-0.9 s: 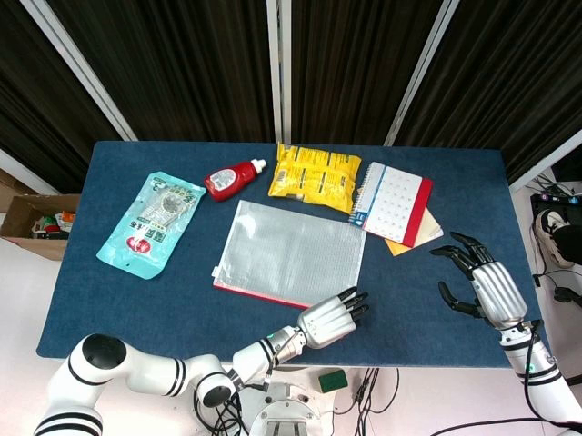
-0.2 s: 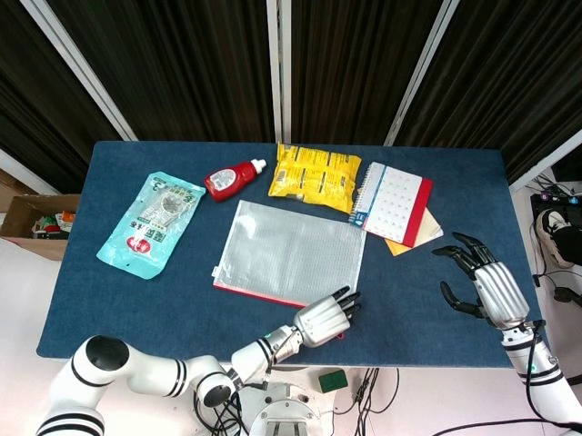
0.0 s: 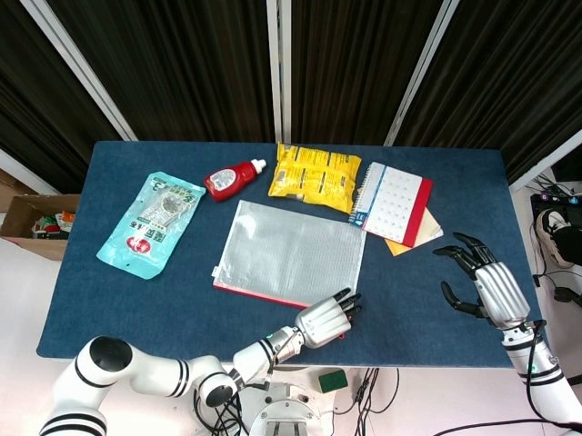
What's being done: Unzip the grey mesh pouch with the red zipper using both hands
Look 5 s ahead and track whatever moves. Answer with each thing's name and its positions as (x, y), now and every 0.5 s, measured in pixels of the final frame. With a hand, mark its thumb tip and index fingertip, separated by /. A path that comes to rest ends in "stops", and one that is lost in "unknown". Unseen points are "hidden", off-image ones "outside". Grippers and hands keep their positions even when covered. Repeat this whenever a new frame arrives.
grey mesh pouch with red zipper: (291, 257) (291, 257) (289, 255) (280, 251) (274, 248) (273, 247) (272, 247) (271, 245) (272, 243) (274, 236) (280, 229)
left robot hand: (350, 321)/(361, 308) (348, 320)/(358, 308) (328, 300)/(334, 291) (305, 282)/(311, 270) (290, 268)/(295, 255) (283, 263)/(286, 253) (276, 260)/(278, 252) (266, 264)/(267, 257) (258, 268)/(258, 261) (260, 272)/(260, 264) (263, 273)/(263, 266)
right robot hand: (443, 282)/(433, 252) (444, 282)/(434, 252) (435, 279)/(424, 249) (382, 278)/(367, 253) (331, 279)/(318, 259) (314, 274)/(307, 261) (305, 272)/(301, 263) (296, 266)/(296, 258) (291, 259)/(292, 253) (291, 255)/(292, 248) (292, 250)/(294, 242)

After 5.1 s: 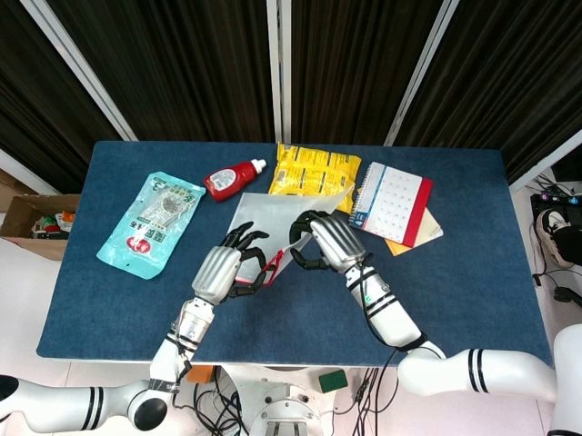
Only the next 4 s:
grey mesh pouch with red zipper: (281, 228) (284, 226) (291, 227) (296, 232) (296, 232) (296, 231) (298, 251) (304, 271) (308, 277)
left robot hand: (264, 273)/(264, 266) (263, 273)/(262, 266) (240, 276)/(241, 269) (216, 270)/(216, 263) (199, 269)/(200, 262) (192, 267)/(193, 260) (182, 270)/(180, 221) (156, 271)/(146, 218) (134, 274)/(122, 219)
right robot hand: (292, 249)/(294, 241) (293, 243)/(295, 235) (305, 239)/(307, 231) (321, 236)/(323, 229) (331, 233)/(334, 224) (339, 231)/(342, 222) (331, 267)/(328, 252) (357, 317)/(335, 269) (386, 336)/(361, 279)

